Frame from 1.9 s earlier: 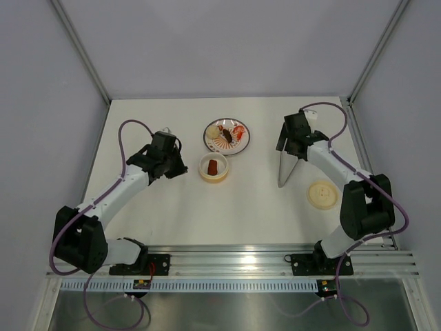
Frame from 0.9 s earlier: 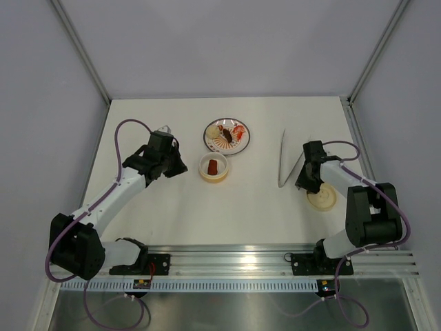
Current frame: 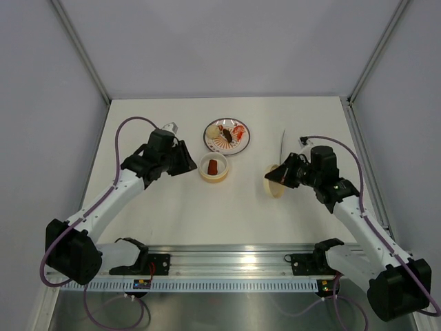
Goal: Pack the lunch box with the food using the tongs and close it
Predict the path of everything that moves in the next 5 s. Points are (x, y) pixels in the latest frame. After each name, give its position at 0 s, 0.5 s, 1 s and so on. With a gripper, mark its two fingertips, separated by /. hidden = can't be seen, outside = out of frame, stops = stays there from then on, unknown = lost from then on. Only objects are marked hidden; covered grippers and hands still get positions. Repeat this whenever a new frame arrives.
round cream lid with orange handle: (274, 181) (254, 175) (253, 172) (252, 171) (251, 170) (249, 169) (245, 168) (240, 168) hidden (243, 188) (242, 187)
left gripper: (196, 165)/(193, 170) (214, 168)/(209, 172) (245, 189)/(234, 194) (254, 186)/(245, 193) (254, 179)/(247, 187) (251, 176)/(245, 184) (246, 174)/(240, 183) (241, 174)/(237, 184) (243, 186)/(239, 191) (245, 188)/(241, 193) (247, 185)/(240, 192)
right gripper: (265, 176)/(269, 179) (249, 168)/(254, 172) (247, 162)/(252, 167) (247, 161)/(252, 165) (247, 159)/(251, 164) (245, 158)/(250, 163) (247, 153)/(252, 161) (269, 153)/(280, 166) (305, 165)/(315, 175) (307, 168)/(317, 178) (306, 169)/(317, 179)

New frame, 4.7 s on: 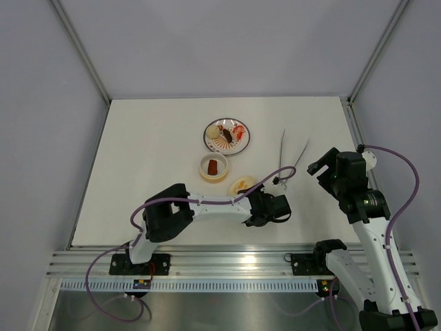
left gripper: (245, 189)/(242, 194) (249, 182)/(238, 191) (244, 180)/(230, 186) (236, 187)/(224, 184) (236, 191)/(228, 190) (233, 191)/(228, 191) (235, 192)/(230, 192) (236, 192)/(231, 193) (236, 192)/(231, 193) (234, 192)/(230, 194) (239, 192)/(230, 193)
right gripper: (307, 169)/(318, 179) (305, 170)/(316, 179) (297, 171)/(309, 179) (282, 175)/(296, 180) (267, 178)/(279, 183) (251, 181)/(260, 184) (245, 181)/(255, 184) (241, 181)/(250, 184) (239, 179)/(246, 183) (244, 174)/(251, 179) (261, 168)/(273, 173)

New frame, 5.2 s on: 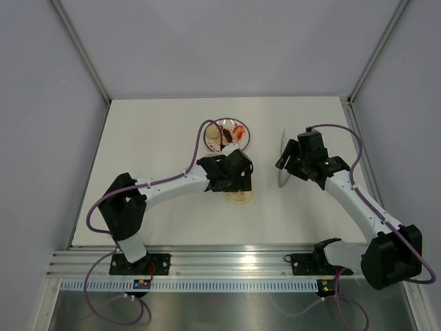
round cream lid with orange handle: (240, 190) (238, 189) (237, 187) (235, 186) (234, 185) (233, 184) (231, 183) (230, 182) stops
round yellow lunch box with food: (214, 168) (215, 169) (217, 171) (218, 173) (220, 175) (222, 177) (223, 179) (225, 180) (226, 182) stops
left gripper: (250, 190)/(235, 191) (248, 189)/(234, 189) (246, 187)/(233, 188) (243, 186)/(232, 186) (241, 185)/(231, 185) (239, 183)/(230, 183) (237, 182)/(229, 182) (234, 180)/(228, 180) (232, 179)/(227, 179) (230, 178)/(224, 178) (226, 178)/(220, 179)
right gripper: (276, 165)/(288, 172) (272, 167)/(285, 173) (269, 169)/(281, 175) (265, 170)/(278, 177) (262, 172)/(275, 178) (258, 173)/(272, 180) (254, 175)/(268, 182) (251, 176)/(265, 184) (247, 178)/(262, 185) (244, 179)/(259, 186) (241, 179)/(256, 187)

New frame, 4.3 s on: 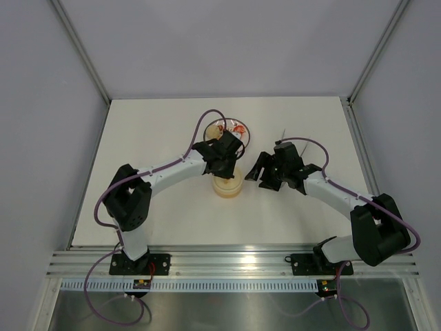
left gripper: (231, 178)/(226, 178) (228, 178)/(222, 179) (225, 178)/(218, 180) (222, 178)/(214, 181) (219, 179)/(209, 182) (215, 179)/(205, 182) (212, 179)/(201, 183) (209, 179)/(197, 184) (206, 179)/(193, 185) (203, 180)/(188, 186) (200, 180)/(184, 187)
right gripper: (245, 179)/(260, 186) (243, 179)/(257, 187) (240, 179)/(255, 187) (237, 180)/(253, 188) (234, 180)/(250, 188) (231, 181)/(248, 188) (228, 181)/(246, 189) (226, 181)/(243, 189) (223, 182)/(241, 190) (220, 182)/(238, 190) (217, 182)/(236, 191)

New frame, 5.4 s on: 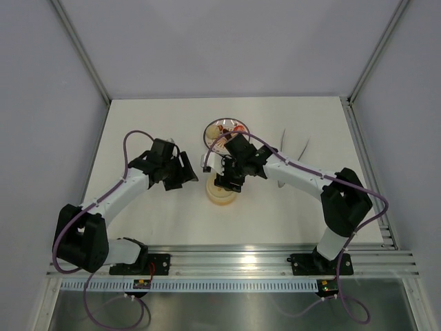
right gripper: (215, 183)/(234, 191) (212, 184)/(231, 192) (210, 185)/(229, 192) (211, 183)/(226, 189) (212, 181)/(223, 185) (213, 181)/(222, 185) stops

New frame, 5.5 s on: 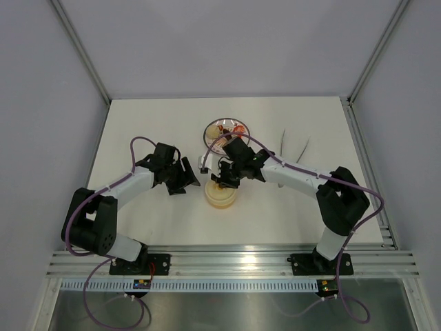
right gripper: (214, 181)/(221, 187) (214, 179)/(220, 184) (213, 179)/(218, 185) (211, 182)/(216, 187) (210, 182)/(215, 187) (209, 185)/(214, 189) (208, 188)/(214, 192) (207, 190)/(213, 194) (206, 191)/(213, 195) (205, 188)/(212, 192) (204, 185)/(211, 190)

